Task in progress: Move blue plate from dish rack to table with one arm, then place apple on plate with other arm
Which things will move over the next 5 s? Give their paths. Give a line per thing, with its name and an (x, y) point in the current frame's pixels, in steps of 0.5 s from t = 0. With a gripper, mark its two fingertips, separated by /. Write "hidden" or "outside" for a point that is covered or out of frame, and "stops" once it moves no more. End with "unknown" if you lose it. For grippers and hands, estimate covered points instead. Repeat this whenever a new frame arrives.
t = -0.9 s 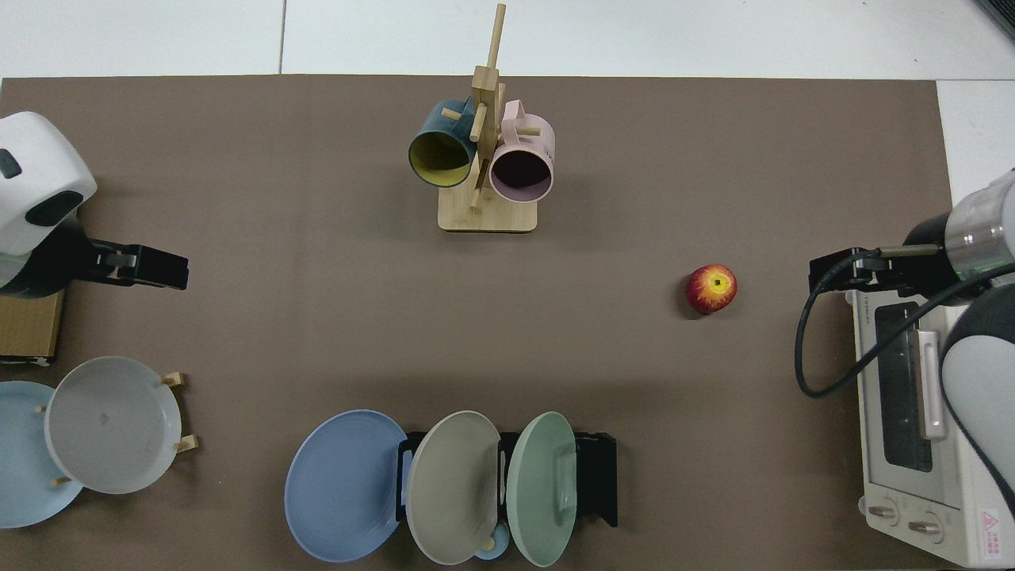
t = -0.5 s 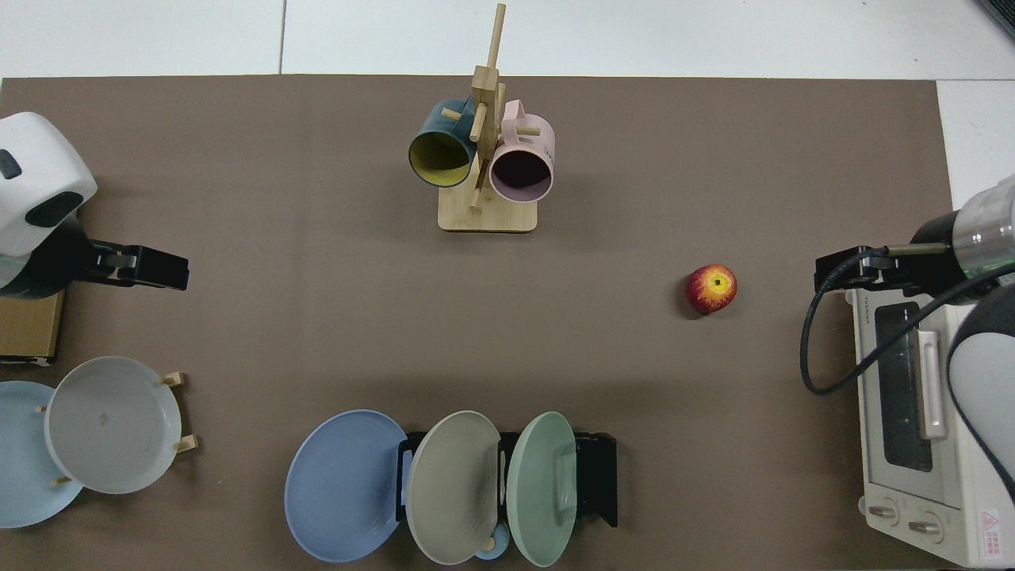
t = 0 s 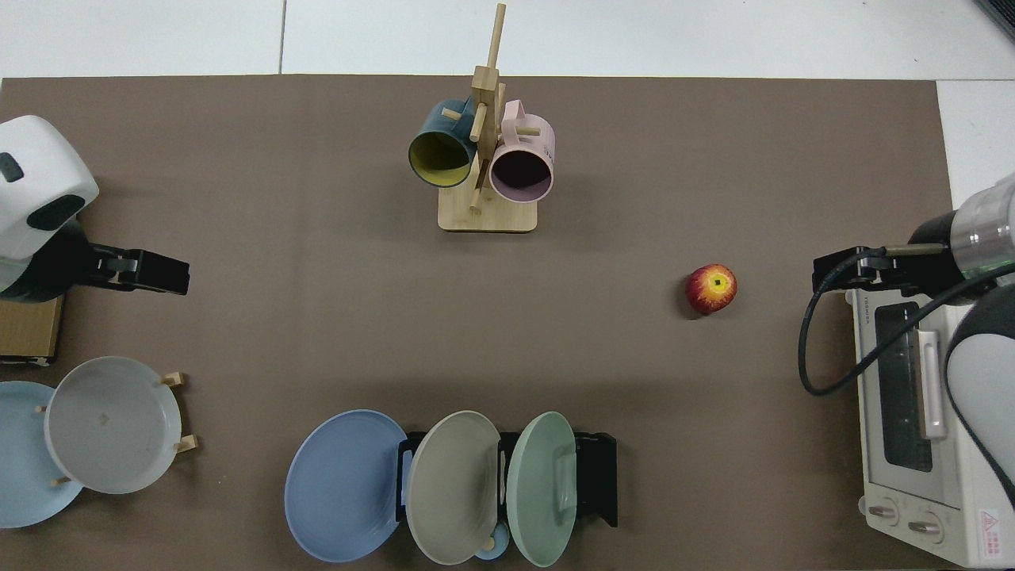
blue plate: (346, 485) (346, 485) (346, 485) (345, 485) (333, 483) (312, 445) (410, 321) (470, 314) (478, 330) stops
red apple: (710, 289) (710, 289) (710, 289) (710, 289) (710, 289) (711, 289) (719, 285) (763, 272) (761, 279) (707, 294) (560, 325)
robot's left gripper: (198, 325)/(110, 319) (316, 413)/(247, 405) (341, 455)/(278, 445) (322, 473)/(299, 470) (288, 475)/(281, 474) (278, 390)/(271, 390) (356, 325)/(351, 327) (426, 321)/(421, 322) (439, 321)/(413, 326) (304, 355)/(251, 353) (176, 337)/(81, 330)
robot's right gripper: (898, 287)/(816, 285) (885, 265)/(805, 270) (833, 268)/(763, 272) (778, 287)/(716, 291) (738, 270)/(682, 273) (734, 277)/(680, 280) (738, 275)/(694, 278) (792, 255)/(740, 257) (788, 262)/(735, 264) (706, 281)/(653, 280) (574, 322)/(525, 315)

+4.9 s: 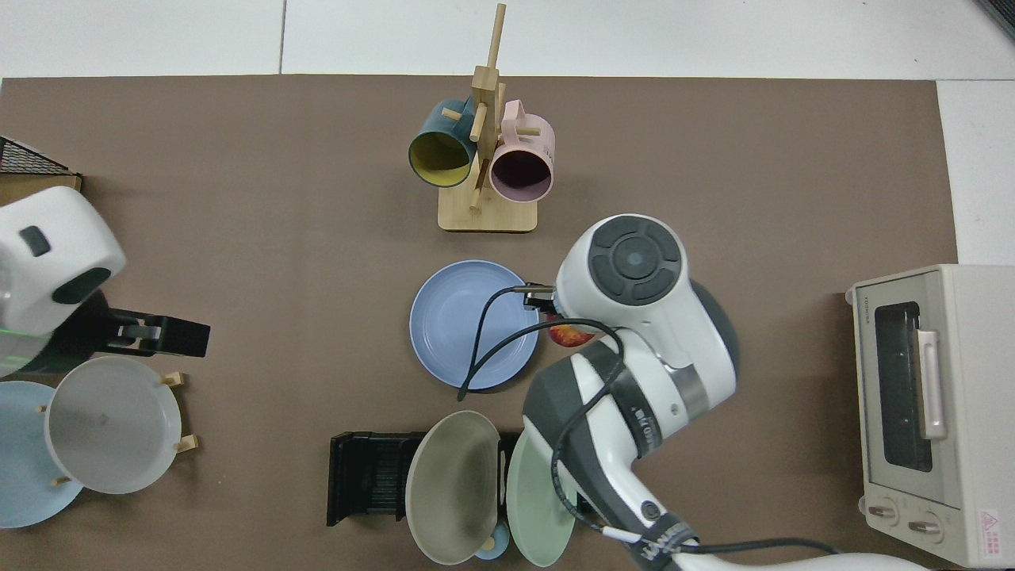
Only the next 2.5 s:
red apple: (569, 324) (487, 339) (468, 353) stops
robot's left gripper: (186, 341)/(93, 334) (174, 307)/(78, 300) (171, 296)/(74, 289) stops
robot's right gripper: (585, 318)/(536, 312) (517, 328)/(471, 318) (499, 344)/(448, 333) (540, 300)/(479, 285) (751, 221)/(684, 209) (890, 214)/(819, 209)

